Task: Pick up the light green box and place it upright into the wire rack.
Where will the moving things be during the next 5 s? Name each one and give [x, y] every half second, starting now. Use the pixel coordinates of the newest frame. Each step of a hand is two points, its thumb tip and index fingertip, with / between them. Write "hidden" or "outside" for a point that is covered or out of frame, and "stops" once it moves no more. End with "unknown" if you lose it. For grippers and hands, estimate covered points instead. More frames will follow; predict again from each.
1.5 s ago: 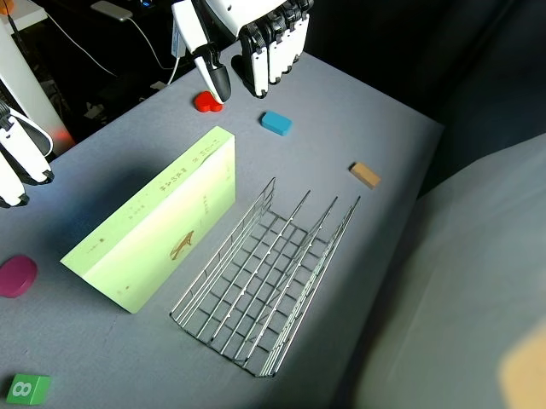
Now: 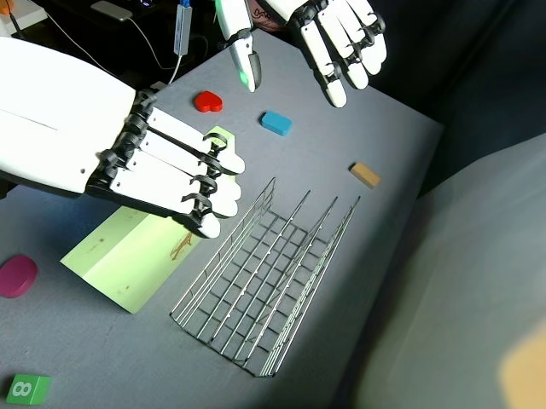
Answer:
light green box: [160, 219] [160, 219] [160, 219] [160, 219] [144, 214] [143, 198] [180, 172] [209, 180] [234, 196] [233, 214] [231, 225]
left white robot hand: [128, 158]/[242, 164] [134, 164]/[236, 174] [140, 171]/[230, 183] [147, 177]/[224, 193] [153, 171]/[199, 189] [148, 146]/[203, 171] [176, 96]/[258, 114] [209, 105]/[286, 119] [241, 130]/[305, 141] [245, 157]/[302, 167] [241, 173]/[296, 189]
right white robot hand: [253, 89]/[340, 105] [262, 85]/[348, 99] [271, 81]/[355, 93] [280, 77]/[363, 88] [281, 77]/[362, 88] [281, 77]/[362, 88] [278, 77]/[358, 89] [276, 76]/[356, 89] [274, 76]/[355, 89] [272, 76]/[353, 89] [269, 77]/[352, 91]

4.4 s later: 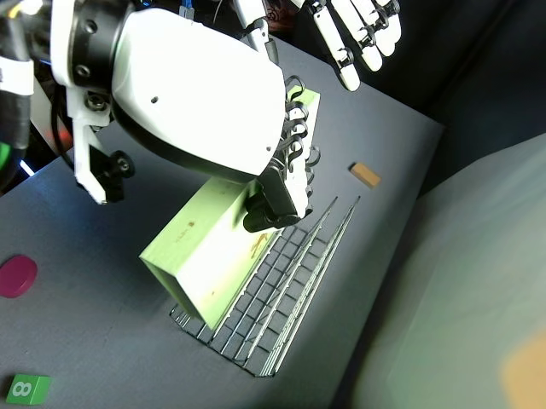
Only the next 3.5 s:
light green box: [233, 211] [231, 223] [232, 234] [233, 245] [234, 251] stops
left white robot hand: [246, 153]/[303, 162] [241, 170]/[296, 186] [241, 183]/[294, 200] [241, 195]/[291, 214] [241, 202]/[290, 222] [233, 199]/[309, 218] [199, 195]/[300, 208] [158, 192]/[277, 196]
right white robot hand: [272, 76]/[353, 89] [270, 76]/[353, 89] [265, 79]/[348, 95] [260, 83]/[343, 100] [241, 94]/[324, 115] [226, 102]/[308, 127] [213, 108]/[295, 136] [203, 112]/[285, 143]

